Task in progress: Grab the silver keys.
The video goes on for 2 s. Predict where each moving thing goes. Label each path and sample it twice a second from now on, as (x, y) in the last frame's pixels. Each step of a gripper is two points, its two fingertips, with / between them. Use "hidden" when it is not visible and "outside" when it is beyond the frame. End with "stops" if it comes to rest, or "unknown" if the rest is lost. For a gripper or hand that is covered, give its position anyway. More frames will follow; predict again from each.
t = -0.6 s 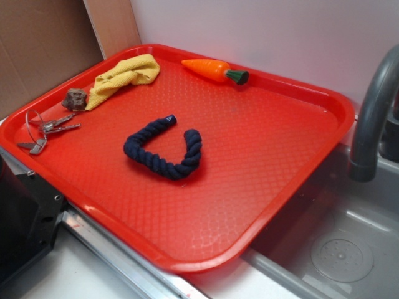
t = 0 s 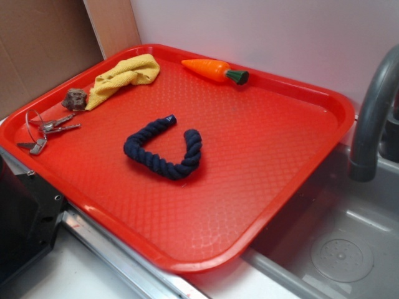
black robot gripper: outside (37, 37)/(0, 50) (23, 79)/(0, 92) (46, 103)/(10, 113) (57, 118)/(24, 125)

